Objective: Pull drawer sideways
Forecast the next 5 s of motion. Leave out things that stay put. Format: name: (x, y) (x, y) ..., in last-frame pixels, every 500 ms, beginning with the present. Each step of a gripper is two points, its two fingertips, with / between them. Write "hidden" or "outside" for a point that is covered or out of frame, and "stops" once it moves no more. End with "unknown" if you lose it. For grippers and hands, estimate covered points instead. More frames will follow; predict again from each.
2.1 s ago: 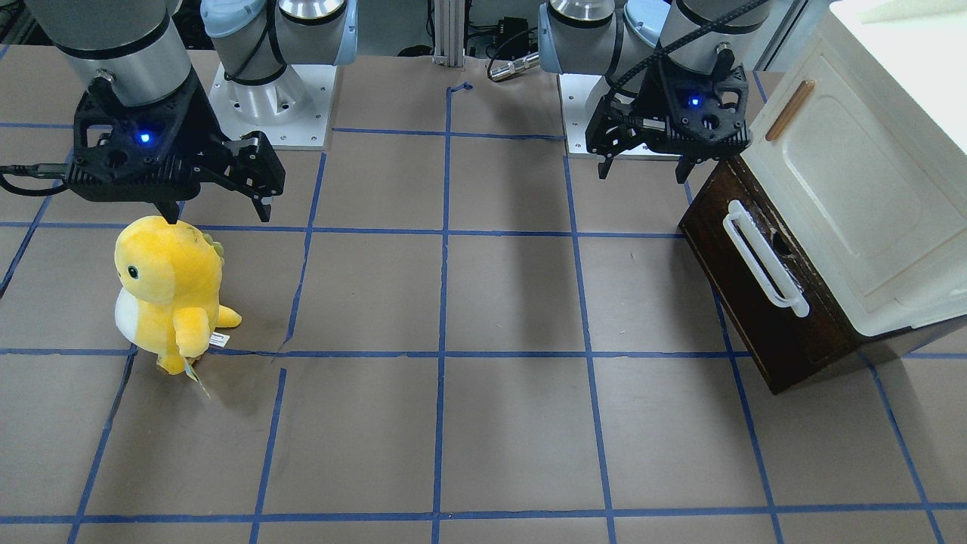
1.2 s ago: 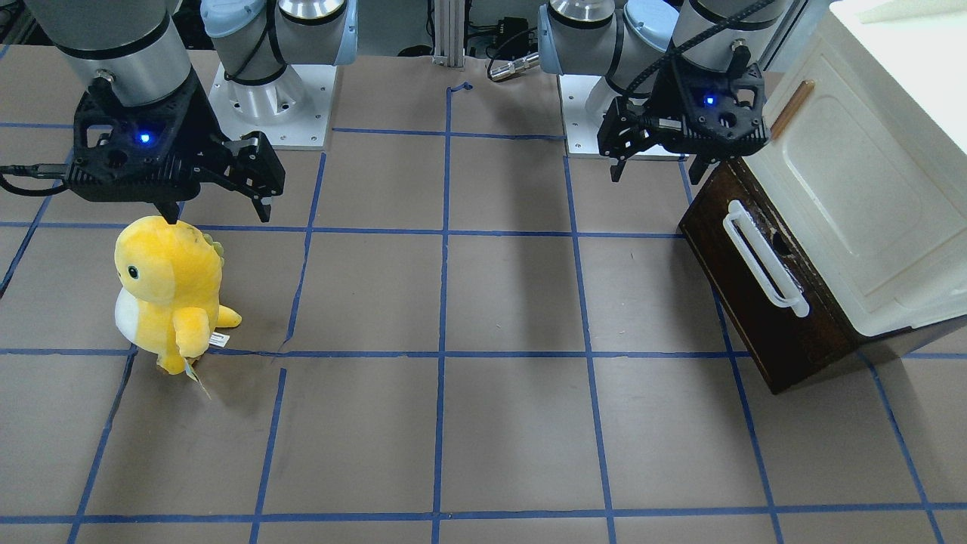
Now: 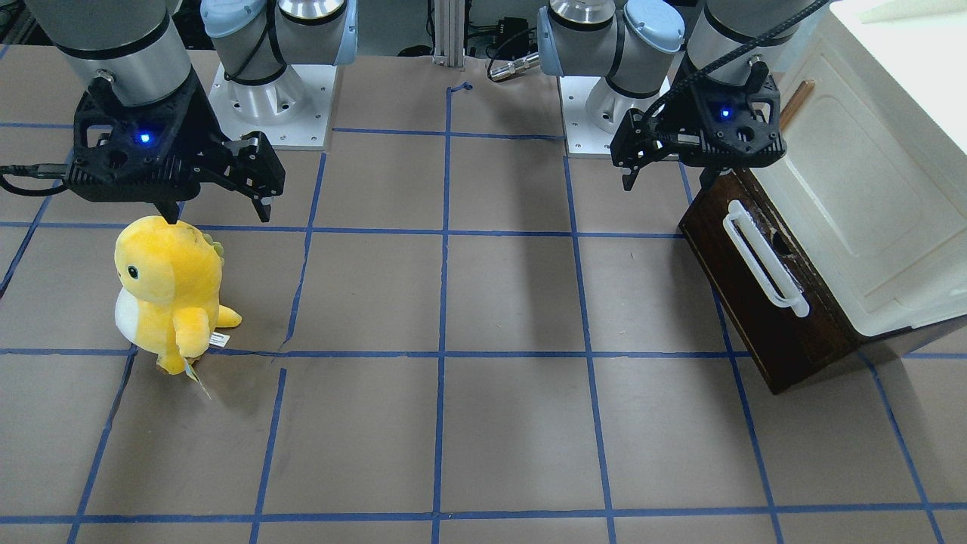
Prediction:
robot's left gripper: (698, 187)/(628, 188) (699, 198)/(630, 201) (721, 228)/(653, 239) (733, 257)/(669, 276) (755, 273)/(694, 295) (774, 280)/(714, 301) (773, 275)/(718, 303) (775, 268)/(724, 295) (778, 265)/(735, 289) (768, 268)/(733, 287) (766, 262)/(734, 279)

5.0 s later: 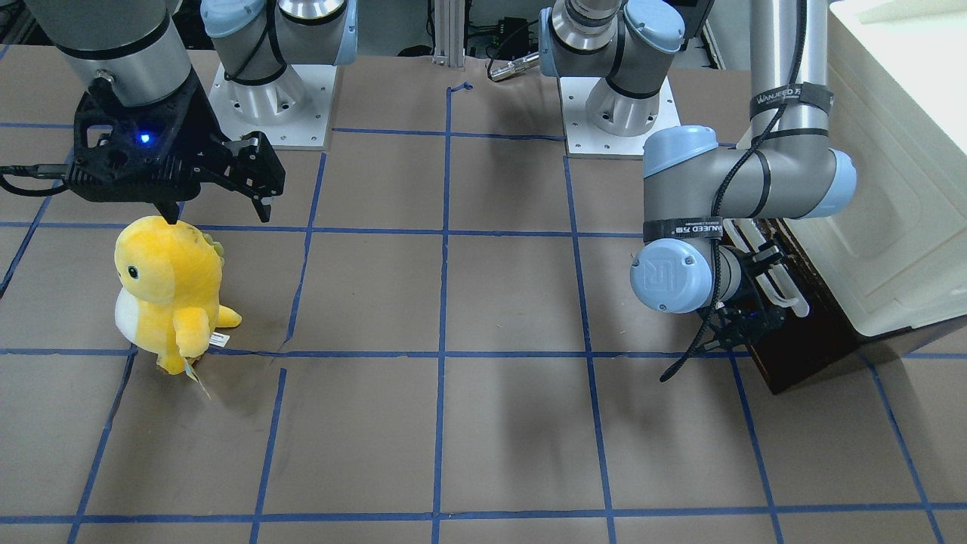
robot's left gripper: (766, 263)/(734, 280) (764, 260)/(734, 276) (762, 259)/(734, 273) (759, 258)/(737, 270) (762, 255)/(742, 266) (760, 256)/(745, 264) (759, 257)/(746, 264) (758, 258)/(748, 263) (756, 261)/(747, 266) stops

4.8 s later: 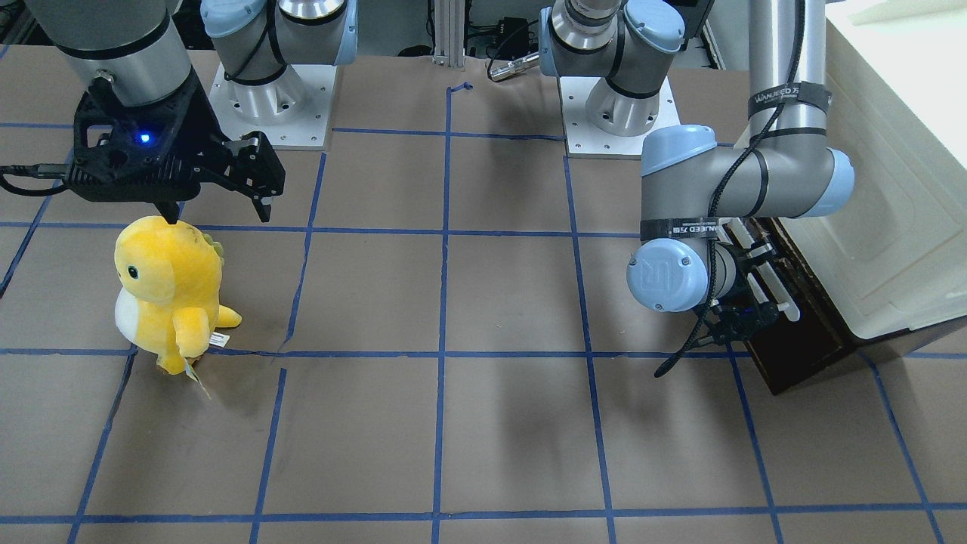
brown drawer with white handle: (836, 257) (834, 257) (833, 258) (831, 258) (830, 258) (824, 260) (817, 262) (810, 264) (804, 265) (797, 267) (791, 268)
robot's left gripper: (749, 263)/(739, 268) (747, 263)/(738, 268) (743, 266)/(733, 271) (744, 264)/(734, 269) (745, 261)/(736, 266) (741, 264)/(731, 269) (730, 268)/(721, 273) (724, 266)/(715, 270) (717, 266)/(707, 270) (711, 269)/(701, 274) (706, 270)/(696, 275)

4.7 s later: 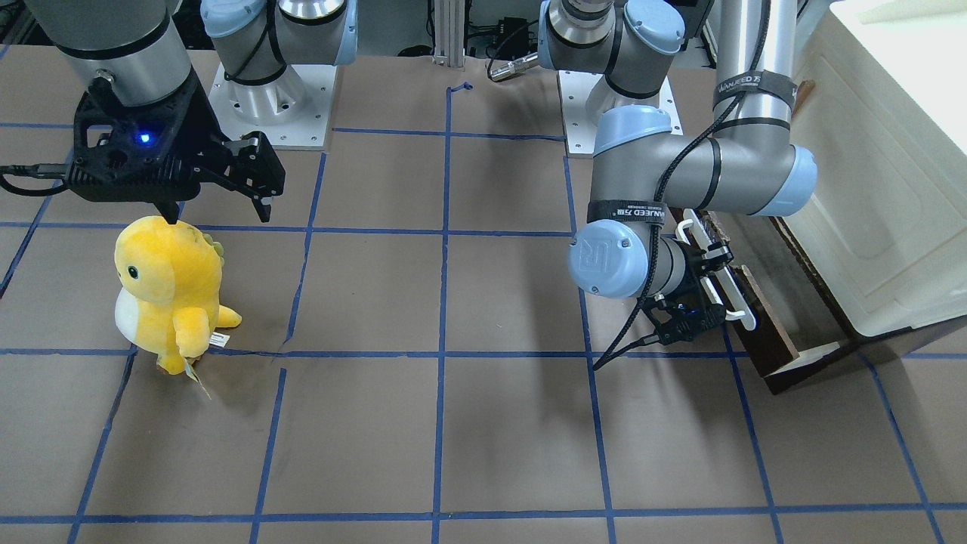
brown drawer with white handle: (795, 267) (789, 269) (784, 271) (780, 272) (774, 274) (767, 277) (762, 278) (756, 280) (751, 283) stops
robot's left gripper: (709, 270)/(699, 274) (703, 271)/(693, 275) (698, 274)/(688, 278) (694, 275)/(684, 280) (687, 279)/(677, 283) (681, 281)/(672, 285) (677, 283)/(668, 287) (672, 284)/(662, 288) (674, 279)/(646, 291) (666, 258)/(607, 283) (647, 245)/(580, 265)

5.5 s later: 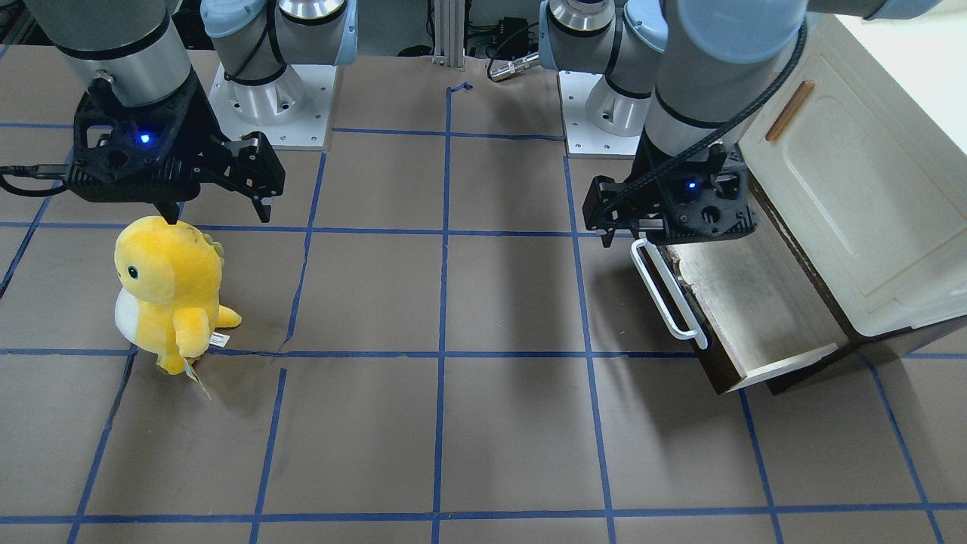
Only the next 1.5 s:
robot's left gripper: (698, 230)/(623, 235) (730, 215)/(657, 216) (741, 216)/(666, 214) (739, 224)/(665, 223)

